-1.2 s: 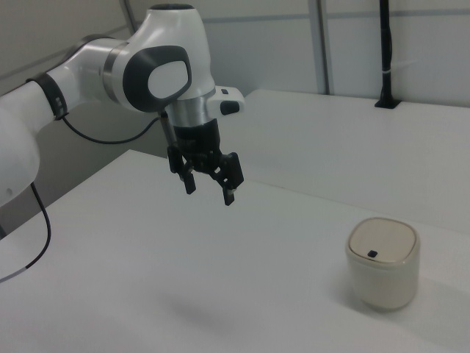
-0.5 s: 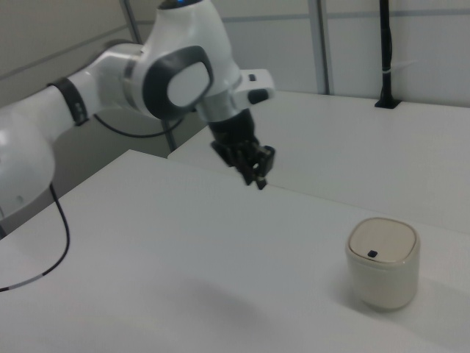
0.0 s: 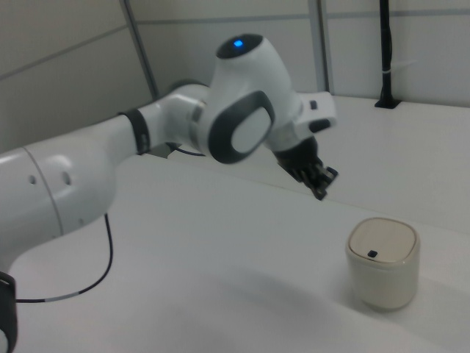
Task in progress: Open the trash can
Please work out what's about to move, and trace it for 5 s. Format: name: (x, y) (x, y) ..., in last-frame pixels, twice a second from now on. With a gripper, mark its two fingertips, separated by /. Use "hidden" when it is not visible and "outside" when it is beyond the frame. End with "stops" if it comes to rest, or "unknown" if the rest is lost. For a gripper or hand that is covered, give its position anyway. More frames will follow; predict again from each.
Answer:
beige trash can lid: (383, 240) (383, 240) (383, 239) (384, 230) (387, 219) (389, 209) stops
gripper: (324, 197)/(324, 197) (373, 243)/(372, 242) (377, 246)/(376, 246) (361, 220)/(360, 220) (298, 199)/(295, 198) (249, 193)/(246, 191) (255, 197)/(232, 187) (261, 194)/(227, 185) (258, 195)/(224, 186) (252, 196)/(217, 188) (251, 196)/(217, 188)

